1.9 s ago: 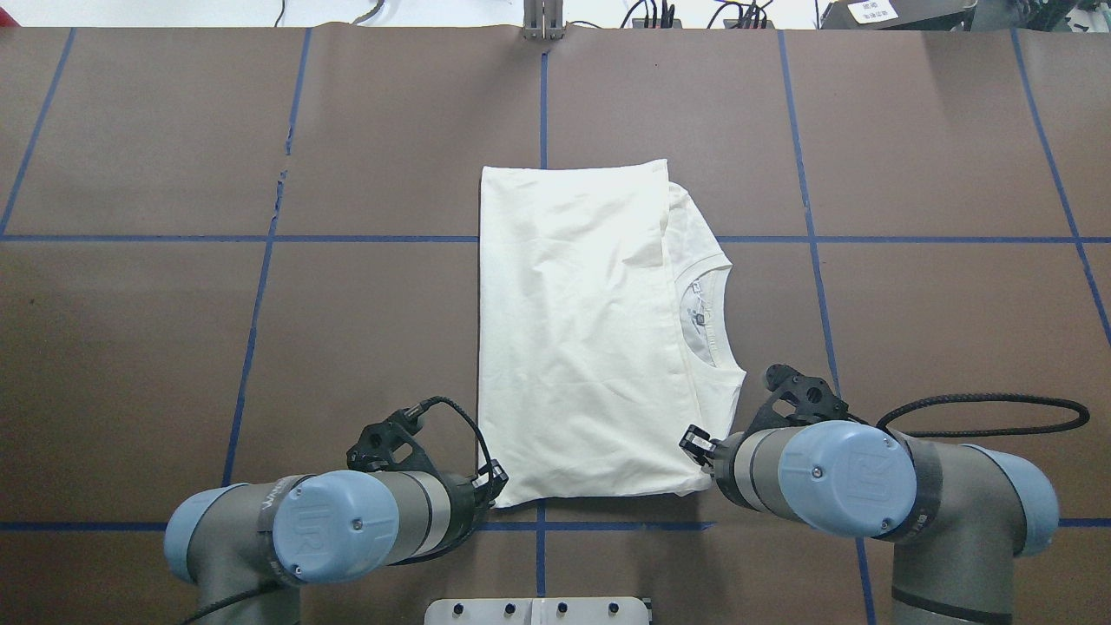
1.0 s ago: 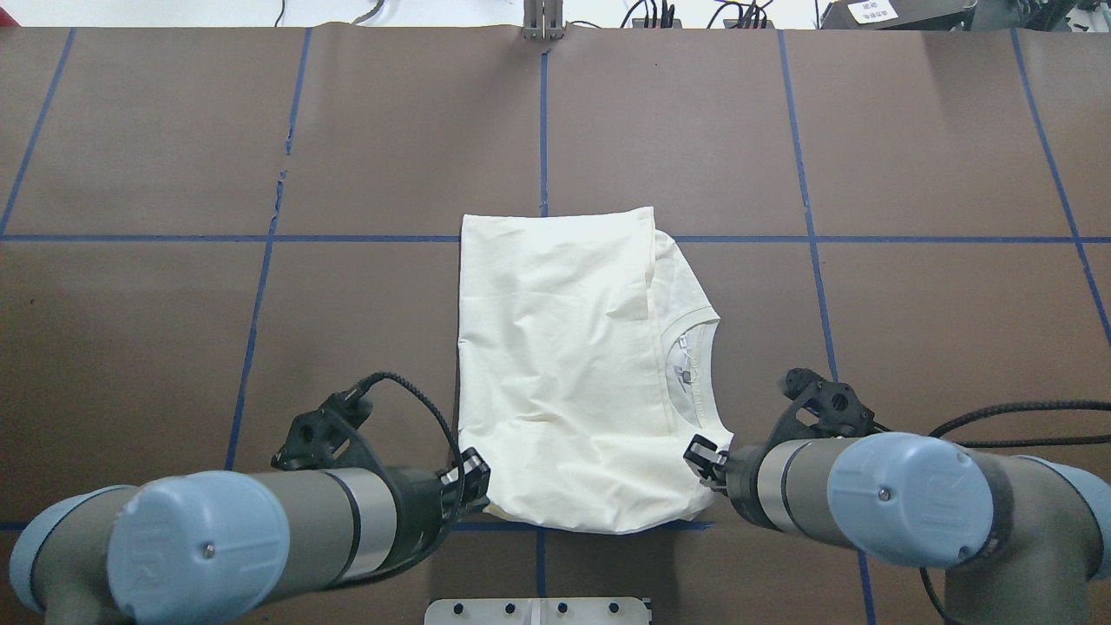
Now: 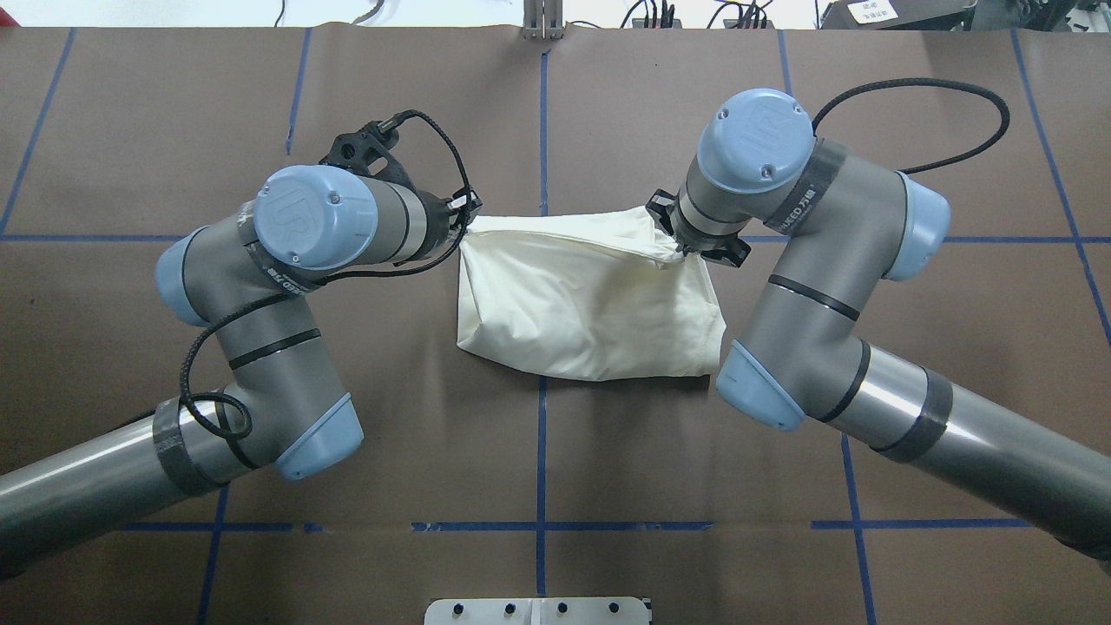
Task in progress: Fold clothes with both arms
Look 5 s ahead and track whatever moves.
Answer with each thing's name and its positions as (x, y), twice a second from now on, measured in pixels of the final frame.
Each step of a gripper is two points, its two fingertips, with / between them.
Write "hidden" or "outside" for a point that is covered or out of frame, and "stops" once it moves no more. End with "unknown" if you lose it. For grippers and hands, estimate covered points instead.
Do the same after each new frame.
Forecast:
robot's left gripper: (460, 231)/(461, 230) (462, 221)/(463, 220) (458, 189)/(478, 176) (438, 215)/(440, 214) (461, 260)/(461, 259) (491, 317)/(491, 316) (489, 399)/(489, 399) (494, 376)/(494, 376) (526, 325)/(526, 325) (524, 359)/(525, 359) (509, 385)/(509, 385)
robot's right gripper: (683, 249)/(685, 250) (675, 245)/(676, 246) (673, 250)/(677, 252) (668, 249)/(669, 250) (665, 247)/(666, 248) (664, 247)/(666, 248) (664, 247)/(665, 248) (654, 224)/(673, 235) (667, 177)/(722, 208) (678, 177)/(735, 210) (678, 177)/(734, 209)

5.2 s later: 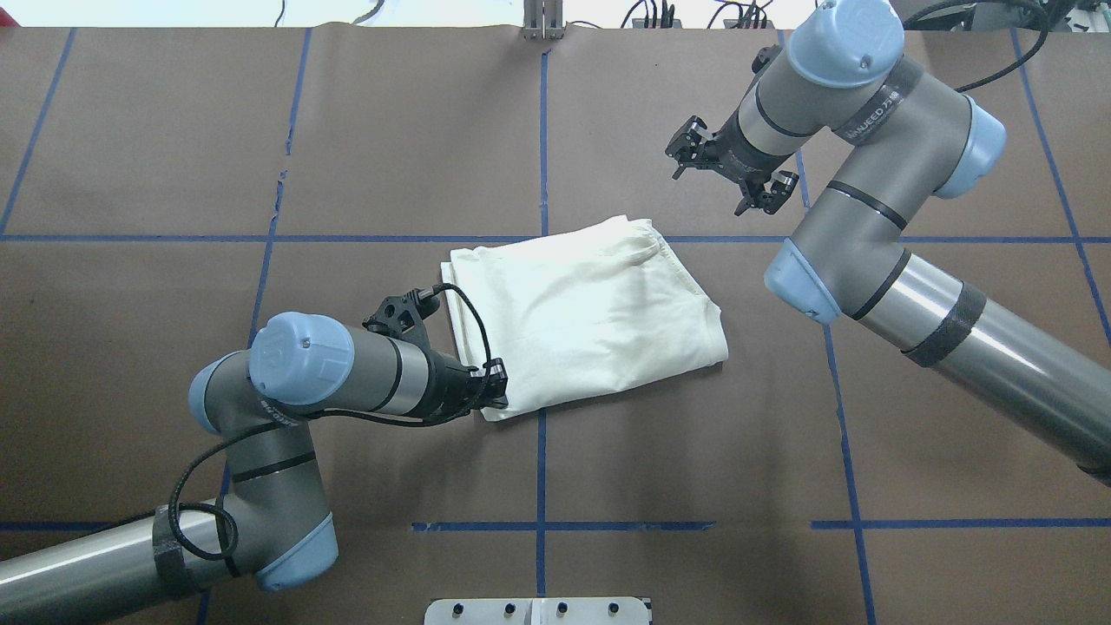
robot's left gripper: (506, 399)/(506, 399) (486, 419)/(486, 418) (446, 426)/(446, 426) (347, 412)/(347, 412) (199, 322)/(199, 322) outside outside outside outside outside outside
robot's right gripper: (679, 176)/(735, 209) (679, 176)/(735, 209) (683, 178)/(740, 211) (747, 199)/(806, 227) (889, 212)/(955, 226) (1067, 212)/outside outside outside outside outside outside

